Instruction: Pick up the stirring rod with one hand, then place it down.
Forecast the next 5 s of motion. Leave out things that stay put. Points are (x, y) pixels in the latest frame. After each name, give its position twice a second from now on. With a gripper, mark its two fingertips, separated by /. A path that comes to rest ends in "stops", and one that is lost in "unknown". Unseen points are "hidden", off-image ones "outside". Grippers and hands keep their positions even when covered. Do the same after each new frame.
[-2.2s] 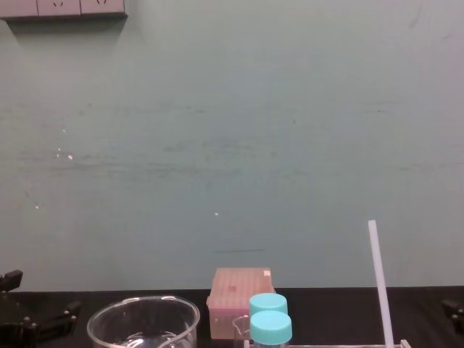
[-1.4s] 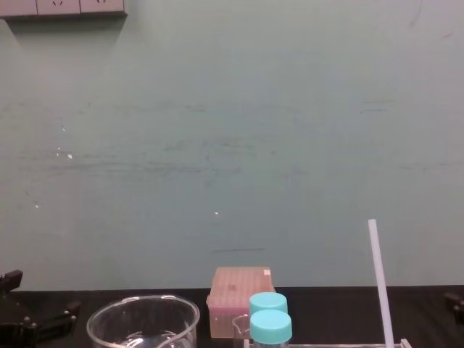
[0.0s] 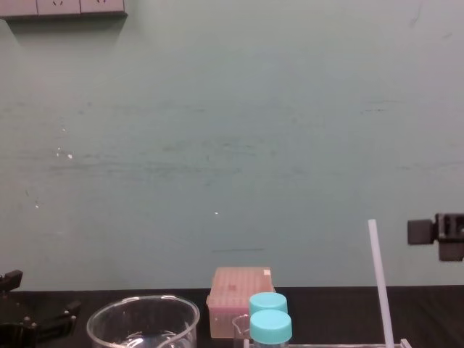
white stirring rod: (385, 315) (385, 315) (385, 315) (385, 315) (385, 315) (385, 315) (383, 312) (381, 298) (380, 249) (379, 200) (370, 167)
right black gripper: (411, 232)/(442, 249) (389, 251)/(398, 261) (367, 270)/(353, 273) (366, 274)/(352, 278) (367, 274)/(353, 278) (370, 274)/(361, 277) (372, 272)/(368, 274) (373, 257)/(372, 259) (375, 207)/(374, 208) (378, 156)/(376, 156) (369, 124)/(367, 124)

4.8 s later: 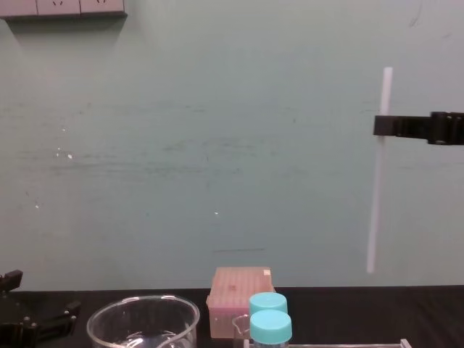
white stirring rod: (379, 170) (364, 168) (363, 174) (364, 175) (364, 175) (364, 175) (364, 175) (364, 175) (364, 175) (373, 149) (409, 165)
right black gripper: (379, 125)/(377, 125) (363, 127)/(361, 127) (362, 133)/(359, 133) (362, 133)/(360, 133) (362, 133)/(360, 133) (362, 133)/(360, 133) (362, 133)/(360, 133) (362, 133)/(360, 133) (362, 133)/(360, 133) (374, 104)/(372, 104) (410, 107)/(407, 107)

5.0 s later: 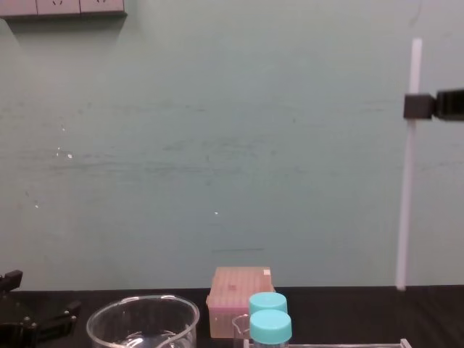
white stirring rod: (409, 165) (416, 215) (406, 248) (395, 272) (389, 295) (388, 307) (389, 311) (391, 315) (392, 321) (392, 326) (392, 328)
right black gripper: (410, 107)/(407, 107) (414, 156)/(413, 158) (403, 189)/(402, 191) (391, 214)/(390, 217) (383, 240)/(382, 243) (382, 254)/(381, 257) (383, 259)/(382, 262) (385, 264)/(384, 268) (386, 271)/(385, 276) (385, 277)/(384, 282) (385, 280)/(383, 284)

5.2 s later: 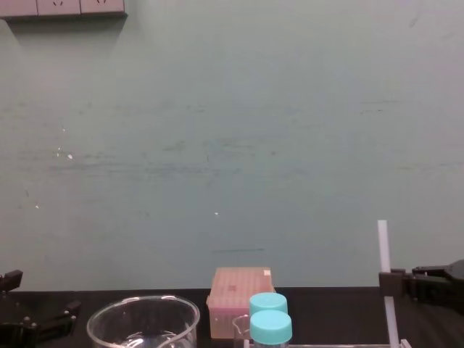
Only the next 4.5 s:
white stirring rod: (392, 328) (386, 328) (380, 328) (385, 326) (404, 330) (411, 334) stops
right black gripper: (384, 281)/(383, 285) (386, 278)/(379, 288) (388, 275)/(375, 291) (381, 226)/(370, 238) (376, 129)/(370, 128) (383, 122)/(380, 120) (391, 167)/(392, 169) (397, 204)/(403, 208) stops

